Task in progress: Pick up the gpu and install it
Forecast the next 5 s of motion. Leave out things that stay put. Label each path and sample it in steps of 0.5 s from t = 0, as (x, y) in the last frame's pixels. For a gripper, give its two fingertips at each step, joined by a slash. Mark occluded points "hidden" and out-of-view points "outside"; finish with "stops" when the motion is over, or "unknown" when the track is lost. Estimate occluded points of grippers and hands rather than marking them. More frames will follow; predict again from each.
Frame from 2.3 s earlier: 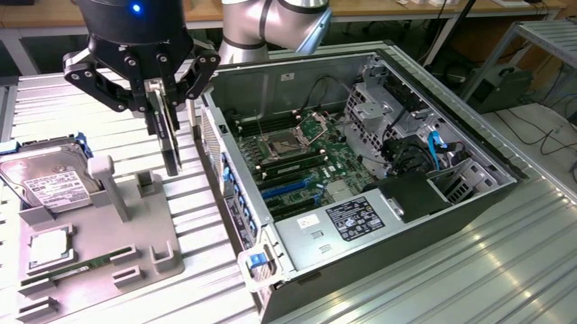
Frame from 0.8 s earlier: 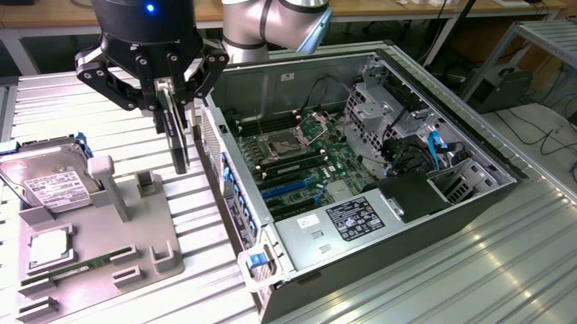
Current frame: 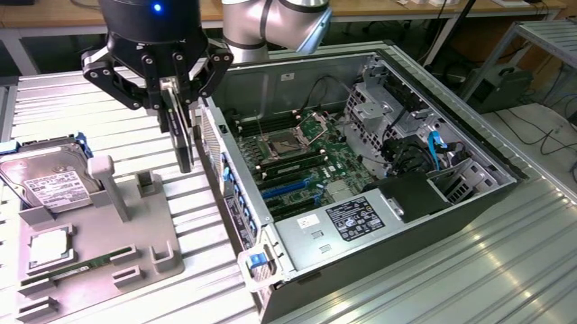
graphics card: (179, 126) (184, 125) (192, 124) (199, 123) (206, 122) (211, 121) (215, 120) (220, 119) (225, 119) (230, 118) (234, 117)
gripper: (185, 124)/(169, 127) (190, 123)/(174, 126) (197, 122)/(181, 125) (203, 121)/(187, 124) (209, 120)/(194, 123) (214, 119)/(199, 122) (219, 118)/(204, 121) (224, 117)/(209, 120) (228, 116)/(213, 119) (232, 116)/(218, 119) (236, 115)/(222, 118)

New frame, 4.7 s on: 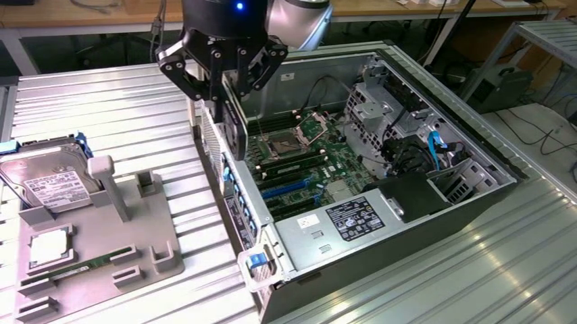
graphics card: (232, 118) (236, 117) (241, 116) (247, 115) (252, 115) (256, 113) (261, 112) (265, 112) (270, 111) (274, 111) (278, 110)
gripper: (234, 115)/(219, 118) (238, 115)/(224, 118) (242, 114)/(228, 117) (247, 113)/(234, 116) (252, 112)/(238, 115) (256, 111)/(243, 114) (261, 111)/(248, 113) (265, 110)/(251, 112) (269, 109)/(256, 112) (273, 108)/(260, 111) (277, 108)/(264, 110)

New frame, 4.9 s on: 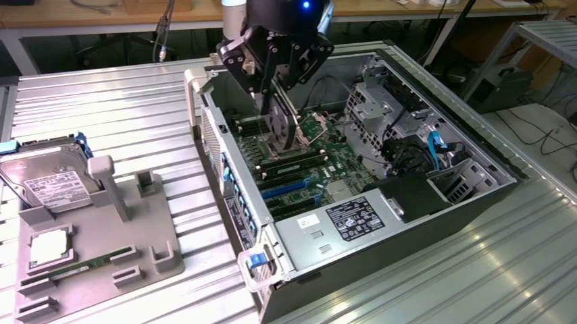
graphics card: (278, 110) (282, 109) (285, 109) (289, 108) (293, 108) (297, 107) (301, 107) (305, 106) (309, 105) (313, 104) (316, 103)
gripper: (276, 108)/(264, 110) (280, 107)/(267, 110) (284, 106)/(271, 109) (287, 106)/(274, 108) (291, 105)/(279, 108) (295, 104)/(283, 107) (298, 104)/(286, 106) (301, 103)/(289, 106) (305, 103)/(293, 105) (309, 102)/(297, 104) (311, 102)/(300, 104)

